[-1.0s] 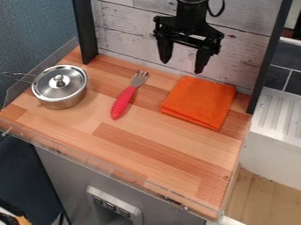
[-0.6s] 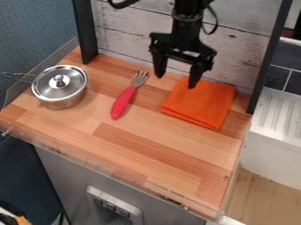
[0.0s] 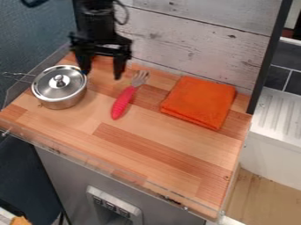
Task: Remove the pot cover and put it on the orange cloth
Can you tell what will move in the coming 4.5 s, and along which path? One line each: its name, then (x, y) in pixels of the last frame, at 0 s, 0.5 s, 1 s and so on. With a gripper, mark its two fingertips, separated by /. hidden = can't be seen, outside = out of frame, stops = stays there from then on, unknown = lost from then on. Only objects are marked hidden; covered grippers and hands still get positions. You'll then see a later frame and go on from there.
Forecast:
silver pot lid: (60, 83) (60, 83) (60, 83) (60, 83) (60, 83) (89, 73) (117, 62) (183, 85) (194, 98) (193, 103)
black robot gripper: (86, 75)/(117, 80) (56, 69)/(87, 73) (45, 76)/(75, 79) (48, 80)/(68, 83) (53, 86)/(65, 85) (82, 75)/(93, 75) (112, 64)/(120, 65) (176, 87)/(186, 88) (185, 97)/(199, 101) (180, 98)/(203, 105)

